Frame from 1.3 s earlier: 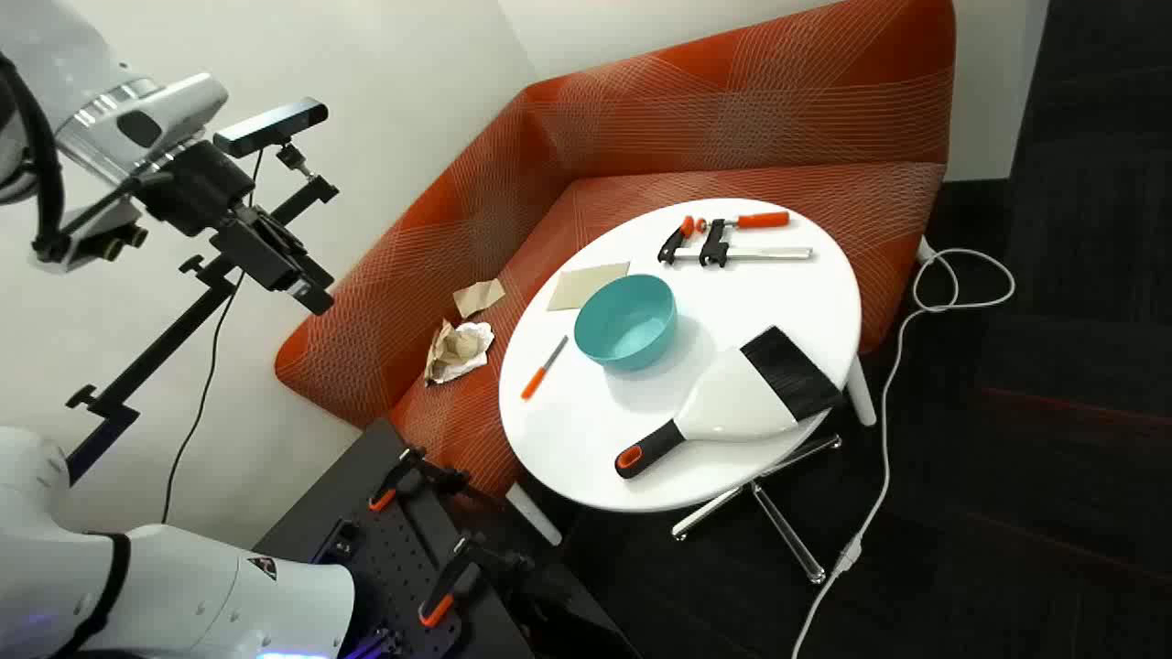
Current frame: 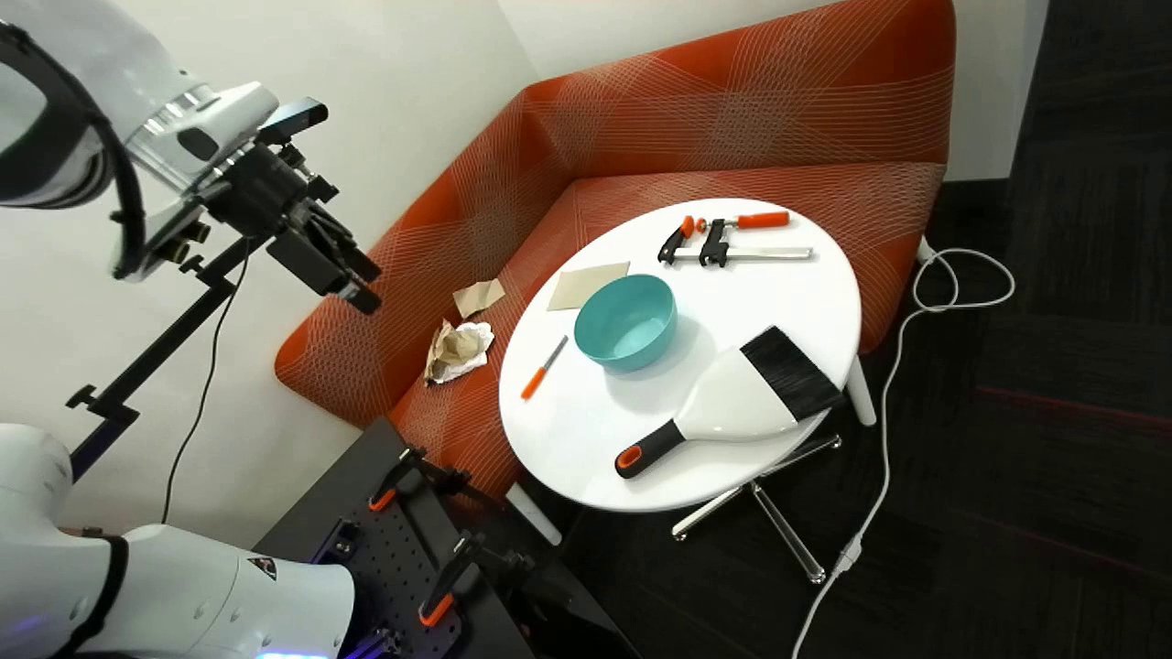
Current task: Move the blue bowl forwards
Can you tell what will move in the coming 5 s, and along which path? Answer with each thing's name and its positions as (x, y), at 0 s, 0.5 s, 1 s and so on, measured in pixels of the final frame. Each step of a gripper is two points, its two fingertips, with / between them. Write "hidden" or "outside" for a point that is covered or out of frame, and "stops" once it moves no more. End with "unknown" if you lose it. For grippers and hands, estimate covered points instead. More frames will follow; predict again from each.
teal blue bowl: (626, 322) (626, 322) (626, 322) (626, 322) (626, 322) (626, 322) (626, 322) (626, 322) (621, 330) (606, 348) (592, 367)
gripper: (377, 305)/(376, 277) (482, 307)/(474, 270) (552, 326)/(544, 283) (562, 334)/(554, 291) (594, 337)/(584, 293) (629, 359)/(615, 316) (650, 371)/(633, 329) (656, 369)/(647, 347) (654, 355)/(653, 352) (647, 362)/(646, 360) (618, 400)/(617, 398)

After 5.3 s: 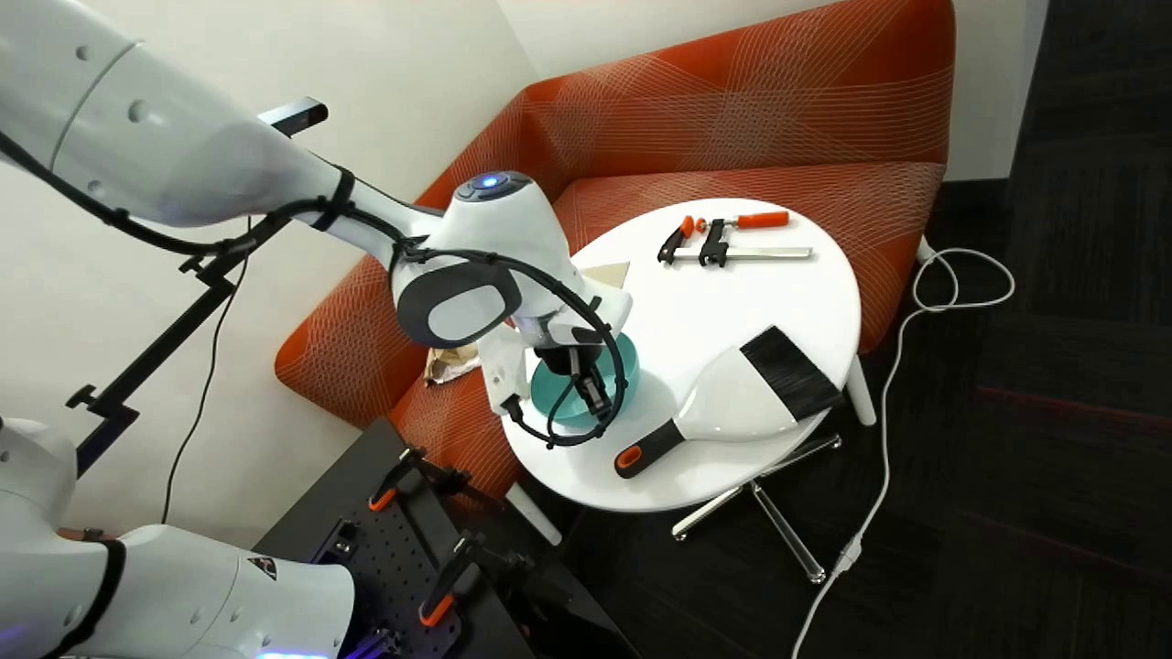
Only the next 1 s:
gripper: (607, 417)/(606, 415) (599, 447)/(590, 433) (607, 449)/(579, 418)

